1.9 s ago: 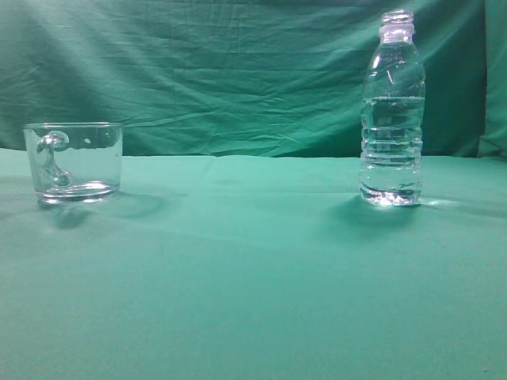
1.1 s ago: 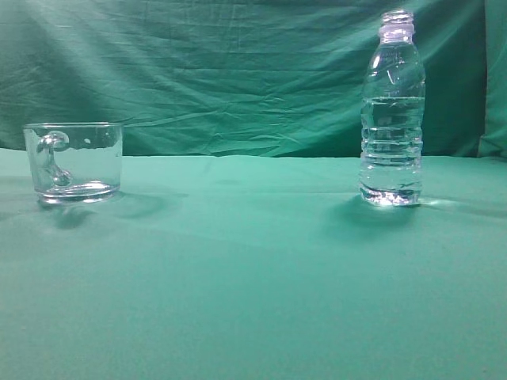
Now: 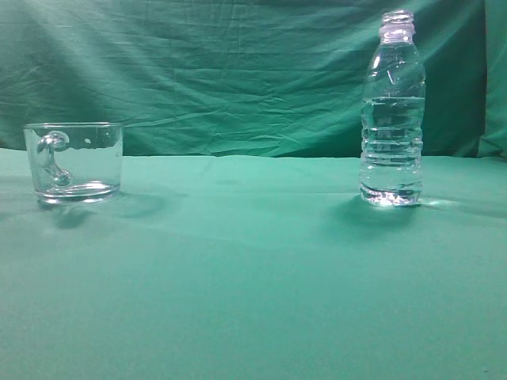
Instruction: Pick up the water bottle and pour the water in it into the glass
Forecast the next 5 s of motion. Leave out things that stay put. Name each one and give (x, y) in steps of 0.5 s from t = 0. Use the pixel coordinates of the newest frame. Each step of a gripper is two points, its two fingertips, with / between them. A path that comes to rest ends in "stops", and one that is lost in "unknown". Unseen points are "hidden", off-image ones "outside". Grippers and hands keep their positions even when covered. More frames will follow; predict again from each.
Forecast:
clear plastic water bottle: (393, 112) (393, 112) (393, 112) (393, 112) (393, 112) (393, 112) (390, 112) (388, 112) (382, 102) (344, 56) (247, 15)
robot's right gripper: outside outside outside (433, 44)/(502, 51) (389, 106)/(455, 112) (351, 135)/(411, 141) (354, 134)/(397, 139) (359, 136)/(393, 138) (358, 136)/(388, 136) (330, 91)/(355, 87) (241, 29)/(263, 20)

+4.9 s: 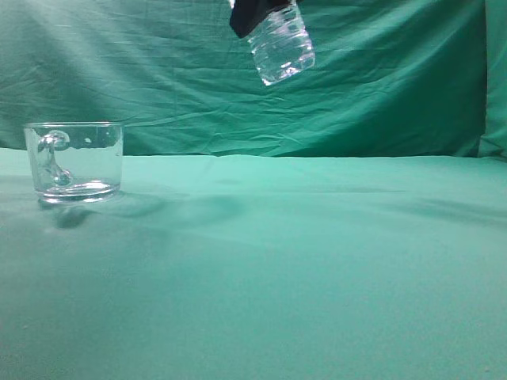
clear plastic water bottle: (261, 9) (172, 48) (143, 69) (156, 69) (165, 69) (165, 68) (165, 67) (166, 67) (166, 67) (173, 64) (242, 26)
robot's right gripper: (254, 24)/(276, 17) (162, 59)/(177, 41) (142, 97)/(150, 75) (173, 103)/(175, 80) (172, 99)/(169, 75) (177, 96)/(168, 71) (177, 95)/(167, 70) (178, 94)/(168, 69) (178, 94)/(168, 69) (172, 93)/(174, 71) (179, 52)/(204, 50)

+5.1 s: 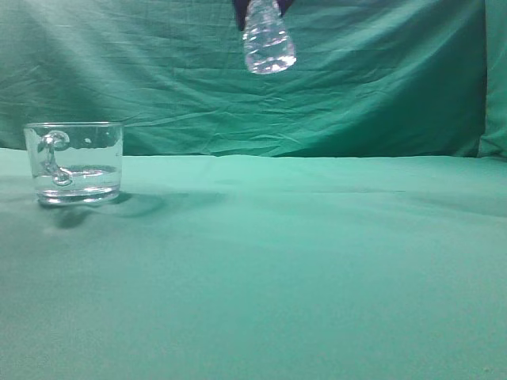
clear plastic water bottle: (262, 14) (298, 1) hidden hidden hidden (412, 80) (401, 108) (398, 112) stops
robot's right gripper: (221, 29)/(246, 27) outside outside outside (444, 4)/(472, 10) (383, 95)/(406, 95) (376, 130)/(409, 129) (375, 81)/(428, 85) outside outside outside

